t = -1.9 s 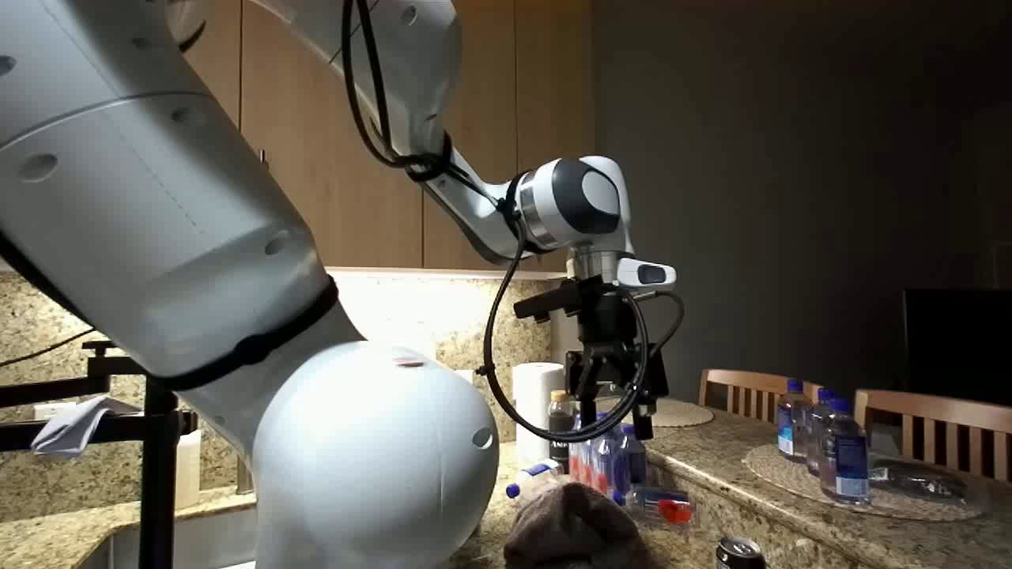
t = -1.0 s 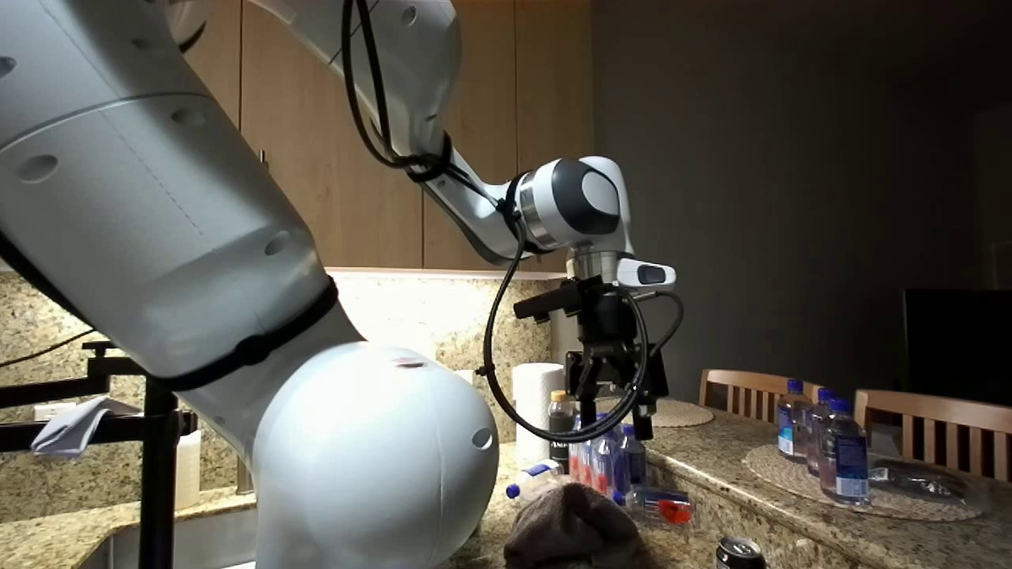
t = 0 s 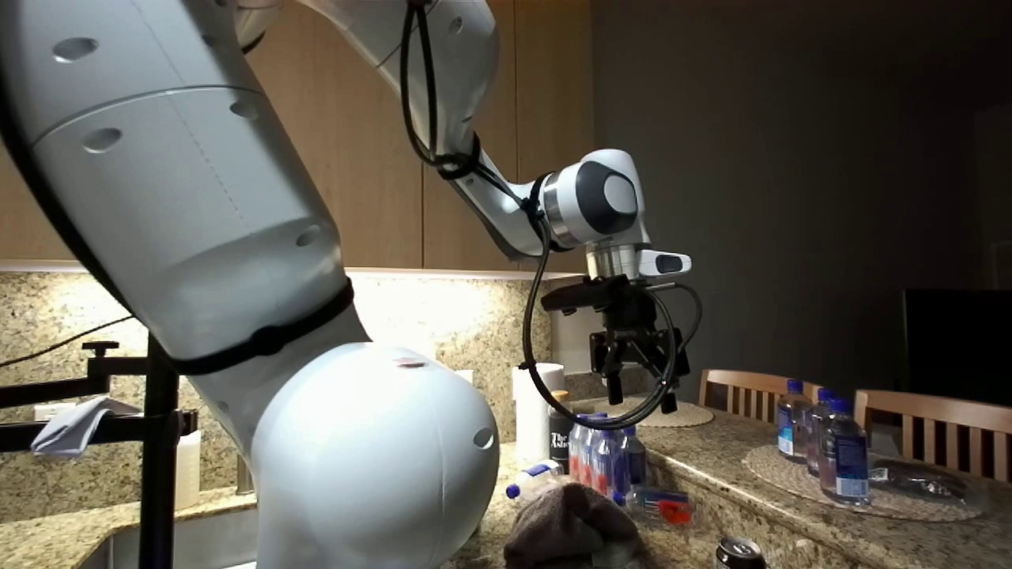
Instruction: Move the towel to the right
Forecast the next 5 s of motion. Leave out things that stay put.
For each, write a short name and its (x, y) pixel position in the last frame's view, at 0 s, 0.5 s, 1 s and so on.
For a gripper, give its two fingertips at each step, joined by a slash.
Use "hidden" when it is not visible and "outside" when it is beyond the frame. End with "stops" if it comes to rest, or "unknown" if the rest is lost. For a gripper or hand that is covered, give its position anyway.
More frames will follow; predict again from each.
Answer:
gray towel: (572, 530) (572, 530) (572, 530) (572, 530) (572, 530) (572, 530) (572, 530) (572, 531) (573, 534) (577, 525) (591, 501)
gripper: (669, 411)/(620, 405) (640, 407)/(601, 398) (614, 406)/(587, 393) (612, 409)/(586, 395) (596, 433)/(569, 419) (592, 474)/(565, 458) (584, 506)/(556, 489) (574, 531)/(556, 519) (563, 525)/(559, 523) (571, 500)/(568, 498) (582, 456)/(579, 455)

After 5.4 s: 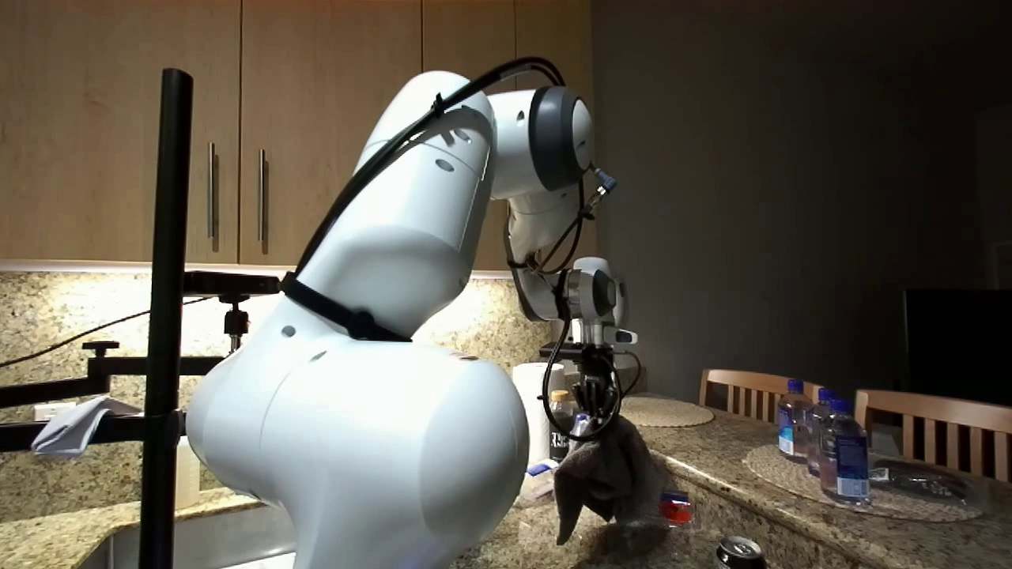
gray towel: (610, 476) (645, 460) (690, 455) (737, 462) (759, 480) (749, 504) (744, 525) (740, 547) (736, 560) stops
gripper: (600, 435)/(597, 434) (631, 419)/(628, 418) (675, 408)/(671, 408) (723, 414)/(719, 413) (741, 425)/(737, 425) (729, 451)/(726, 450) (756, 492)/(753, 490) (745, 515)/(743, 512) (756, 524)/(743, 509) (764, 497)/(741, 474) (706, 454)/(681, 440)

